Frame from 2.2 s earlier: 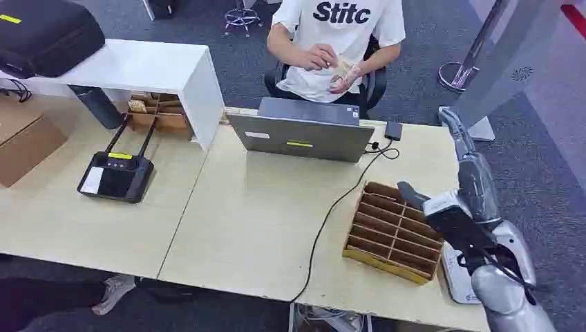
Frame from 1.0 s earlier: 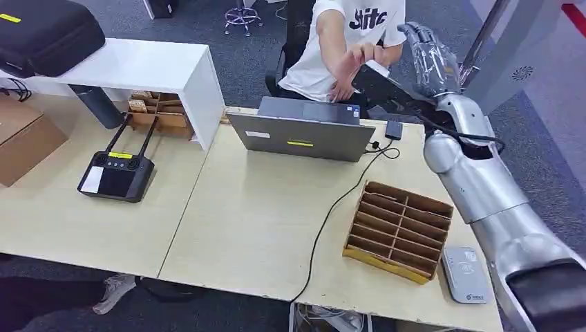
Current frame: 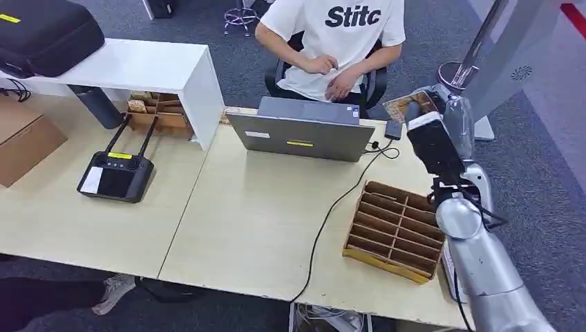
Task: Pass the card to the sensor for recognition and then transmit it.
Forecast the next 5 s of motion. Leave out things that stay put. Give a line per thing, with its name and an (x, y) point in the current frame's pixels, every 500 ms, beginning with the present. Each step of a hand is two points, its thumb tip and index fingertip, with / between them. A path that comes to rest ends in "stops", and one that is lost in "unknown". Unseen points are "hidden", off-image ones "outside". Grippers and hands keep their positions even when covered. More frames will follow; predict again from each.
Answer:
tan printed card: (408, 106) (453, 171) (477, 206) (500, 230) (480, 250) (464, 266) (468, 269) (466, 257) (470, 189) (443, 123) (388, 93)
gray card reader: (465, 275) (465, 275) (465, 275) (465, 275) (465, 275) (467, 277) (474, 285) stops
robot hand: (413, 105)/(423, 94) (459, 169)/(470, 160) (482, 204)/(494, 197) (504, 229)/(517, 223) (484, 248)/(497, 243) (468, 264)/(481, 260) (469, 268)/(482, 263) (468, 254)/(481, 249) (476, 189)/(486, 178) (451, 119)/(462, 105) (413, 95)/(431, 66)
human hand on the left: (328, 70)/(337, 67) (310, 78)/(319, 82) (310, 83)/(317, 87) (310, 87)/(318, 91) (310, 87)/(318, 92) (309, 89)/(316, 94) (299, 96)/(300, 101) (289, 101)/(287, 106) (289, 101)/(287, 107) (288, 101)/(286, 106) (290, 95)/(287, 102)
human hand on the right: (331, 85)/(326, 97) (320, 83)/(318, 92) (319, 88)/(318, 96) (320, 91)/(319, 98) (320, 91)/(319, 98) (334, 99)/(337, 108) (391, 144)/(404, 159) (385, 187)/(398, 199) (406, 173)/(425, 189) (415, 125)/(419, 150) (378, 90)/(375, 112)

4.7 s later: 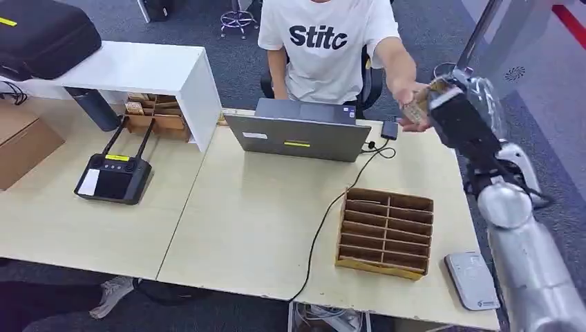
tan printed card: (425, 102) (364, 87) (315, 75) hidden hidden hidden hidden hidden hidden hidden hidden
robot hand: (434, 95)/(445, 81) (399, 95)/(421, 57) (374, 106)/(407, 47) (391, 161)/(430, 91) (406, 192)/(440, 123) (418, 208)/(441, 146) (423, 221)/(438, 162) (423, 229)/(434, 174) (426, 224)/(435, 185) (429, 219)/(436, 195) (435, 211)/(439, 199)
human hand on the left: (287, 100)/(285, 105) (292, 91)/(288, 100) (290, 87)/(284, 98) (259, 98)/(251, 107) outside outside outside outside outside outside outside
human hand on the right: (409, 98)/(403, 125) (357, 85)/(357, 104) (317, 76)/(320, 88) (325, 82)/(325, 95) (332, 89)/(332, 100) (340, 98)/(340, 105) stops

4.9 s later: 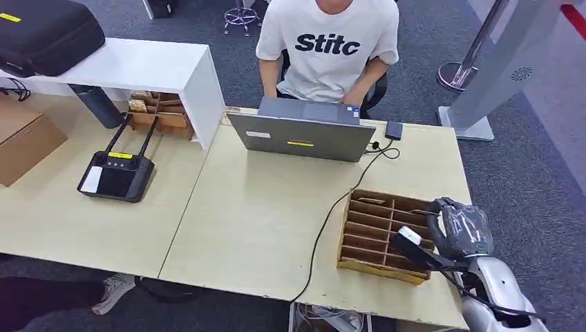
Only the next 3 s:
tan printed card: (425, 213) (437, 189) (441, 160) (416, 110) (396, 70) hidden hidden
robot hand: (432, 216)/(437, 204) (446, 191)/(450, 180) (452, 162)/(455, 151) (425, 112)/(429, 100) (402, 74)/(406, 58) (393, 87)/(397, 52) (384, 100)/(389, 47)
human hand on the right: (342, 101)/(343, 107) (341, 101)/(342, 107) (345, 98)/(345, 105) (364, 81)/(363, 94) (368, 69)/(365, 86) (307, 82)/(302, 95) (246, 95)/(239, 105)

